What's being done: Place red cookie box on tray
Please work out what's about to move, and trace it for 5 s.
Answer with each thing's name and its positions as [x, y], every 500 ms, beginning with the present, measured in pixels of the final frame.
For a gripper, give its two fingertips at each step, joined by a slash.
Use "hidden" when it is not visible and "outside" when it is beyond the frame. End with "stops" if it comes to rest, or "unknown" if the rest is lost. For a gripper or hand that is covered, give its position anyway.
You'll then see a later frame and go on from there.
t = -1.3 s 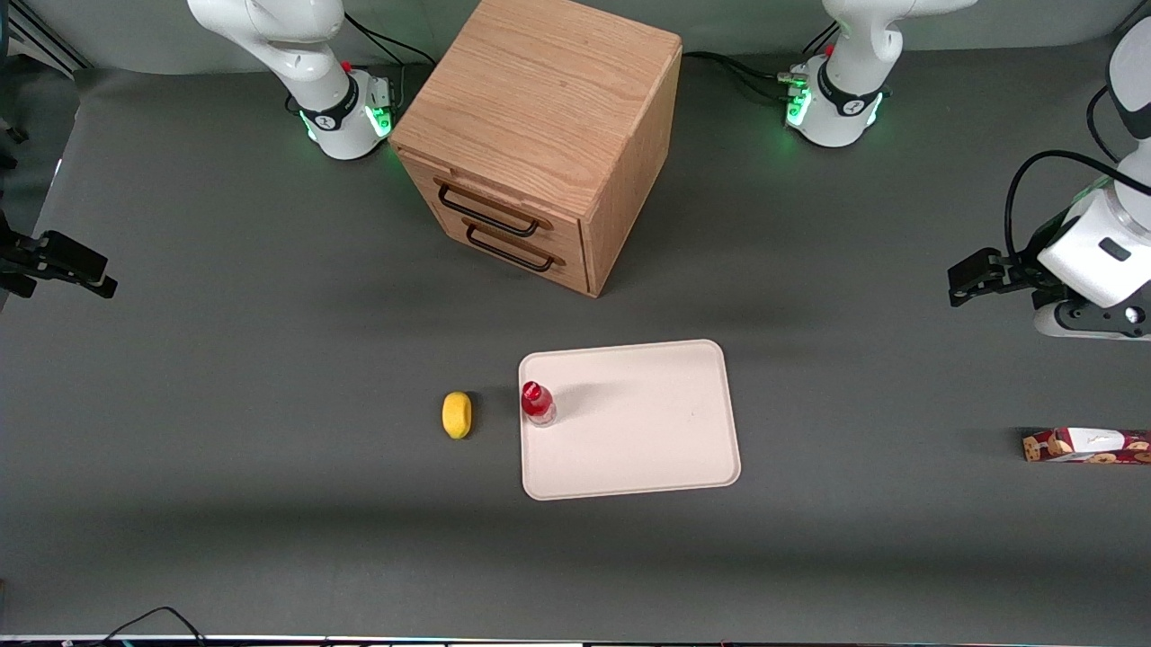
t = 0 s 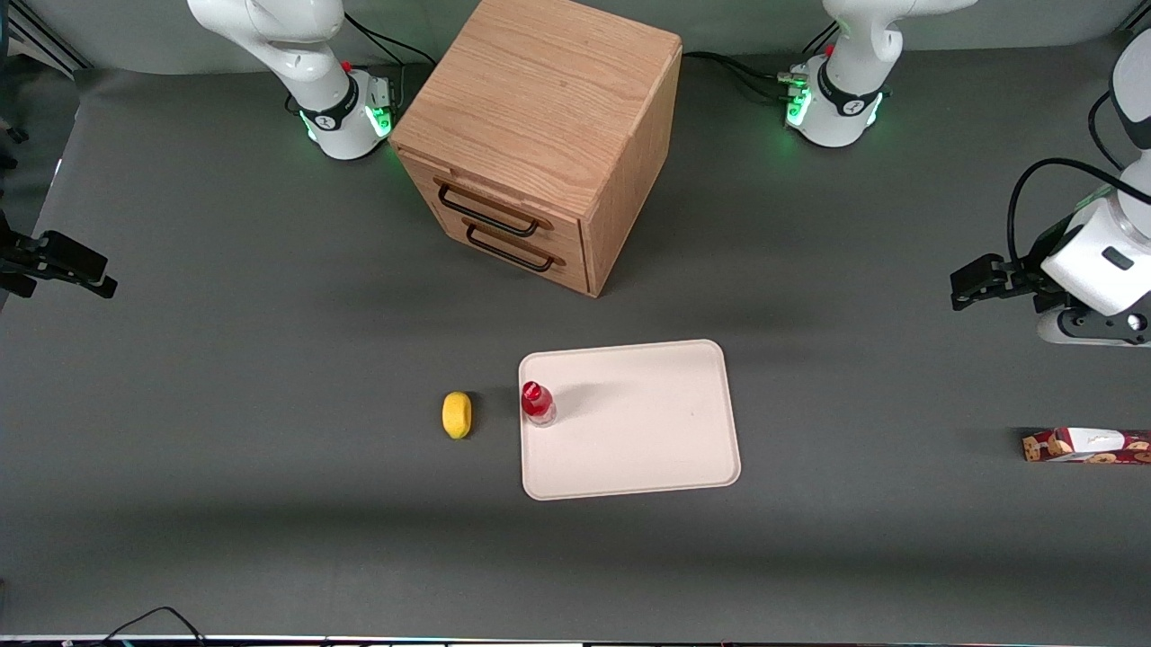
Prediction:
red cookie box: [1093, 446] [1093, 446] [1093, 446] [1093, 446] [1093, 446] [1093, 446] [1093, 446] [1093, 446] [1093, 444] [1097, 445] [1121, 439]
gripper: [956, 304]/[1032, 307] [983, 302]/[1060, 316] [1087, 296]/outside outside [1148, 384]/outside [1144, 396]/outside [1128, 395]/outside [1115, 405]/[1140, 456] [1100, 408]/[1123, 455] [1108, 439]/[1111, 445] [1149, 439]/outside

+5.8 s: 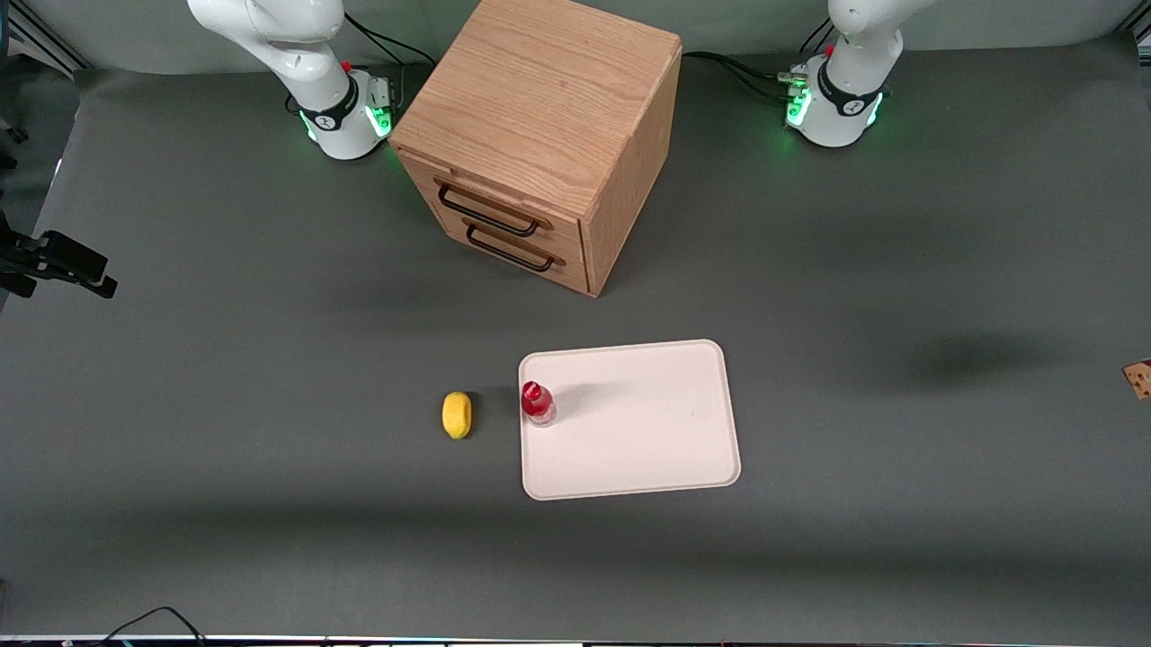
red cookie box: [1146, 377] [1079, 376] [942, 370] [841, 362] [756, 371] [718, 393] [707, 404] [702, 410] stops
gripper: outside [1108, 350]/[1111, 354] [937, 358]/[941, 360] [831, 369]/[835, 370] [738, 379]/[741, 379] [711, 397]/[714, 397] [699, 409]/[702, 409] [697, 416]/[703, 416] [680, 417]/[724, 415] [698, 416]/[751, 414] [787, 362]/[852, 363]

